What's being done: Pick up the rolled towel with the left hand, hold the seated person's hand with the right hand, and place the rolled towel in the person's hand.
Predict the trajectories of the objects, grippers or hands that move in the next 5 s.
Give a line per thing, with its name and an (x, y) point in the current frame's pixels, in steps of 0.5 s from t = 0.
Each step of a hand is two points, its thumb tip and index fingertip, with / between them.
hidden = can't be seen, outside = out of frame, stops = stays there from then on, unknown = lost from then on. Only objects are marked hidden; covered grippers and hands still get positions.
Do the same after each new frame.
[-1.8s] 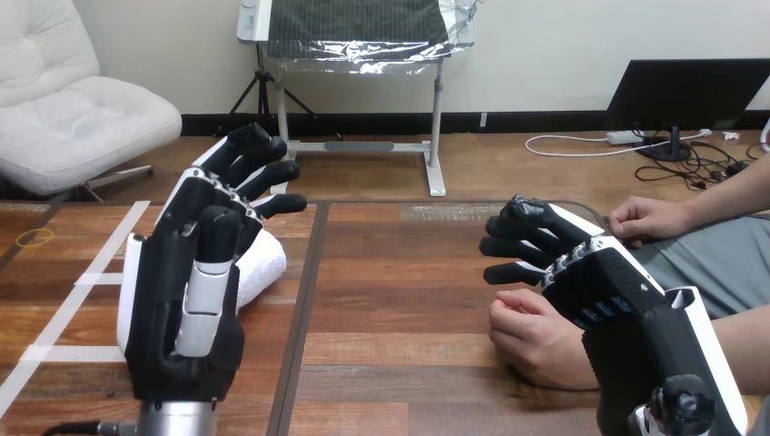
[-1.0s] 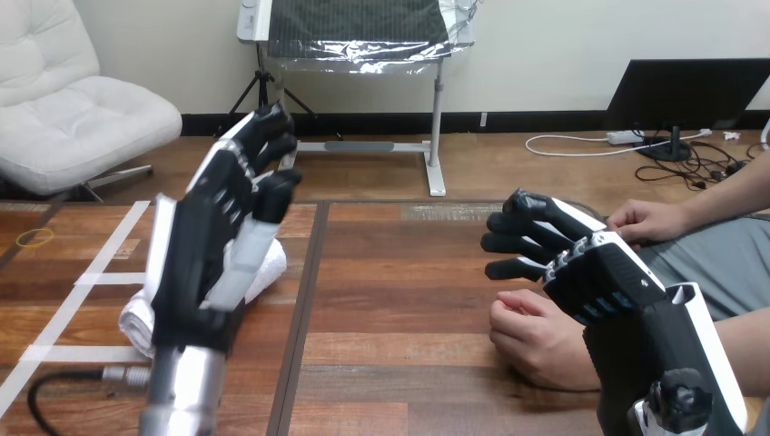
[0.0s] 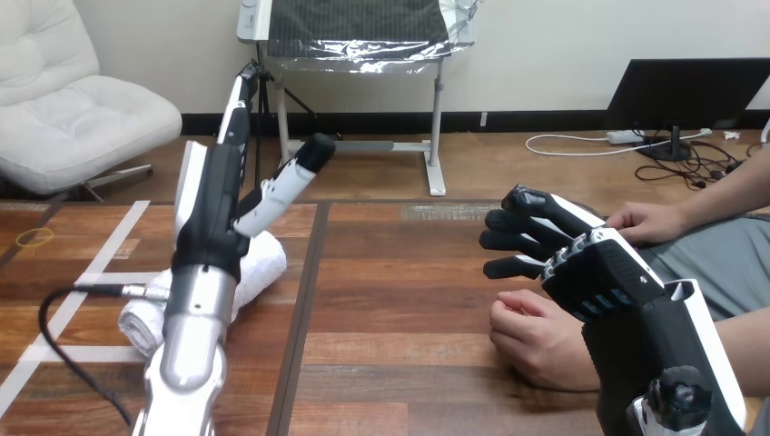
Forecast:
left robot hand: (326, 139)/(254, 64) (334, 143)/(251, 81) (344, 175)/(250, 114) (350, 208)/(263, 142) (343, 220)/(259, 152) (326, 229)/(244, 151) (310, 233)/(232, 150) (300, 240)/(224, 156) (296, 251)/(222, 168) (295, 263)/(223, 184) (295, 272)/(224, 202)
right robot hand: (683, 375)/(509, 195) (683, 375)/(509, 195) (683, 373)/(509, 196) (685, 372)/(510, 198) (689, 367)/(513, 194) (694, 365)/(516, 194) (694, 365)/(516, 194) (695, 367)/(515, 194) (698, 369)/(515, 194) (702, 370)/(516, 195) (707, 372)/(517, 195)

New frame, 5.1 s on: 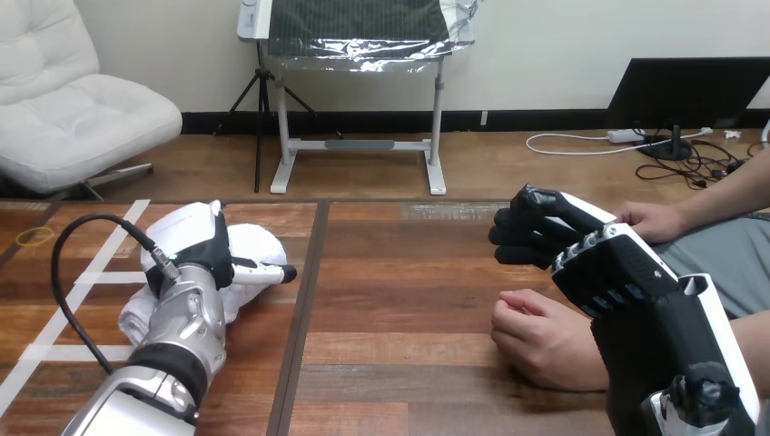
rolled white towel: (202, 291) (202, 291) (202, 291) (208, 293) (212, 294) (218, 295) (227, 289) (244, 276) (262, 276) (273, 292) (275, 304)
left robot hand: (295, 273)/(224, 206) (294, 277)/(224, 216) (291, 287)/(225, 228) (285, 296)/(231, 238) (283, 301)/(238, 241) (286, 301)/(245, 242) (293, 290)/(255, 233) (309, 271)/(266, 218) (325, 264)/(274, 216) (332, 275)/(276, 229) (330, 279)/(270, 237)
right robot hand: (709, 372)/(517, 195) (716, 373)/(520, 196) (729, 379)/(528, 194) (734, 385)/(529, 194) (737, 390)/(532, 192) (739, 391)/(533, 191) (733, 385)/(532, 192) (716, 381)/(526, 198) (690, 378)/(517, 204) (646, 375)/(507, 210) (597, 379)/(500, 223)

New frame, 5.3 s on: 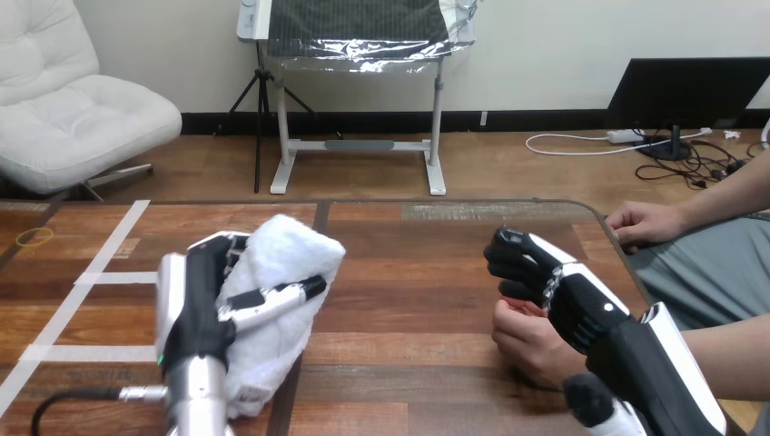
rolled white towel: (272, 313) (257, 321) (246, 308) (229, 261) (203, 195) (178, 135) stops
left robot hand: (325, 283)/(262, 242) (309, 283)/(237, 248) (292, 264)/(212, 236) (269, 220)/(176, 196) (243, 163)/(133, 138) (221, 111)/(96, 84) (224, 105)/(93, 72) stops
right robot hand: (574, 383)/(497, 235) (546, 381)/(500, 240) (529, 369)/(502, 228) (523, 356)/(511, 208) (526, 339)/(521, 185) (535, 326)/(533, 170) (555, 340)/(548, 193) (581, 363)/(563, 222) (596, 372)/(570, 236) (608, 385)/(578, 251) (620, 402)/(588, 271)

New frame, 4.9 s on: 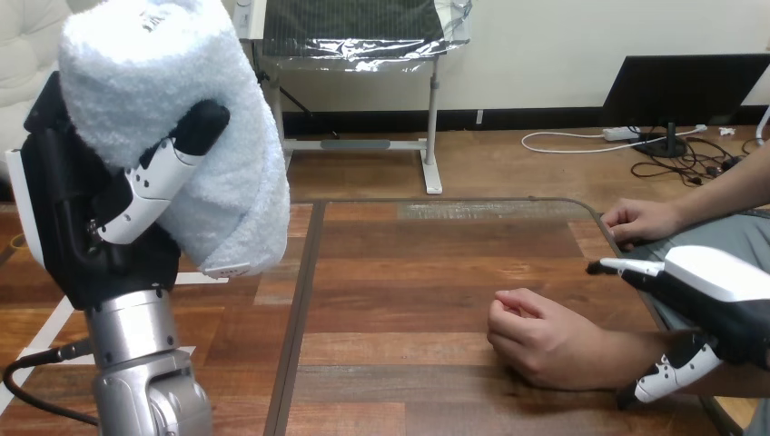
rolled white towel: (176, 131) (176, 133) (173, 133) (164, 133) (161, 134) (160, 134) (159, 134) (159, 134) (159, 134) (161, 135) (172, 139)
left robot hand: (223, 106)/(93, 75) (223, 106)/(93, 75) (219, 107)/(90, 76) (208, 107)/(79, 78) (205, 108)/(76, 78) (203, 108)/(74, 78) (202, 108)/(73, 78) (202, 108)/(73, 78) (203, 108)/(74, 78) (205, 108)/(76, 78) (215, 114)/(90, 83)
right robot hand: (618, 400)/(587, 267) (624, 409)/(590, 283) (630, 416)/(593, 294) (638, 423)/(598, 309) (642, 425)/(605, 318) (643, 426)/(612, 325) (644, 426)/(618, 332) (642, 425)/(624, 337) (642, 426)/(628, 338) stops
human hand on the left: (496, 294)/(492, 319) (496, 294)/(492, 320) (498, 295)/(494, 322) (499, 296)/(496, 323) (499, 297)/(496, 323) (499, 297)/(497, 324) (500, 298)/(497, 324) (503, 300)/(500, 325) stops

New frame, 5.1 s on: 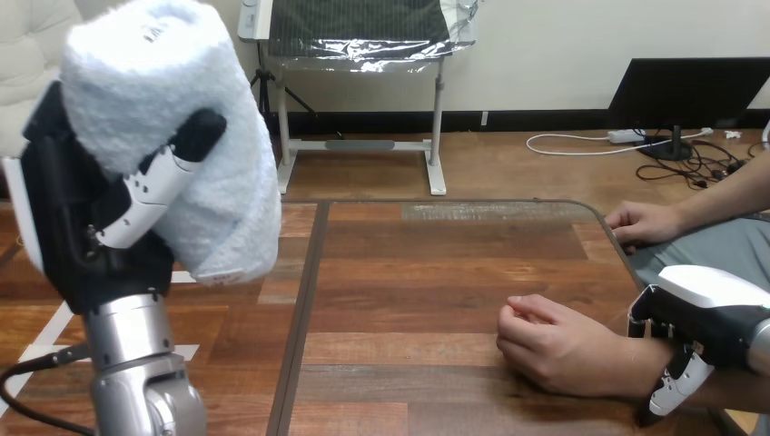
rolled white towel: (174, 140) (198, 152) (221, 165) (244, 177) (265, 164) (292, 154) (318, 163) (339, 181) (361, 200) (372, 213) (378, 225)
left robot hand: (218, 116)/(93, 84) (239, 126)/(123, 95) (260, 137)/(153, 106) (282, 148)/(183, 117) (303, 134)/(208, 99) (328, 123)/(238, 90) (349, 129)/(266, 101) (368, 145)/(290, 121) (387, 161)/(314, 141) (396, 175)/(327, 157) (401, 188)/(335, 170)
right robot hand: (639, 420)/(632, 336) (635, 405)/(629, 322) (632, 391)/(626, 307) (628, 376)/(623, 293) (623, 362)/(619, 279) (621, 354)/(616, 268) (612, 346)/(608, 260) (600, 336)/(598, 253) (588, 326)/(587, 245) (574, 317)/(573, 240) (560, 311)/(559, 236)
human hand on the left: (508, 300)/(502, 325) (502, 284)/(485, 312) (496, 268)/(468, 300) (491, 252)/(451, 287) (484, 238)/(443, 283) (482, 227)/(440, 279) (476, 217)/(430, 273) (466, 208)/(415, 265) (457, 199)/(400, 258) (441, 207)/(378, 255) (426, 218)/(357, 256)

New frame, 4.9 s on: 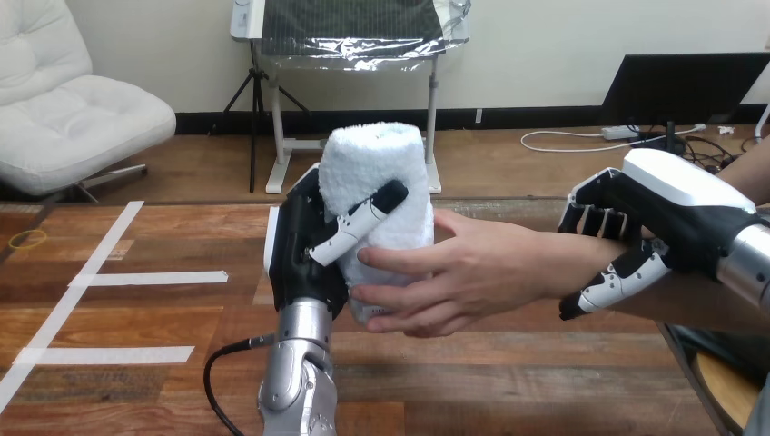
rolled white towel: (378, 223) (377, 233) (377, 237) (379, 237) (381, 237) (384, 237) (393, 228) (410, 198) (421, 171) (428, 185) (431, 193)
left robot hand: (402, 187)/(336, 169) (399, 193)/(334, 178) (398, 195)/(333, 181) (400, 195)/(335, 181) (403, 194)/(338, 181) (406, 193)/(341, 179) (413, 187)/(353, 169) (414, 153)/(373, 131) (387, 102)/(380, 75) (337, 75)/(377, 37) (324, 78)/(374, 36)
right robot hand: (562, 311)/(561, 236) (555, 314)/(553, 238) (552, 315)/(550, 240) (552, 316)/(549, 241) (552, 316)/(549, 241) (552, 315)/(548, 241) (545, 312)/(543, 236) (527, 299)/(527, 218) (523, 278)/(519, 194) (536, 284)/(530, 183) (541, 279)/(539, 175)
human hand on the left: (427, 216)/(359, 254) (422, 226)/(352, 261) (421, 230)/(350, 262) (423, 230)/(354, 261) (426, 229)/(359, 260) (429, 227)/(361, 259) (438, 221)/(372, 253) (455, 200)/(386, 228) (468, 173)/(391, 198) (475, 189)/(398, 215) (479, 199)/(401, 224)

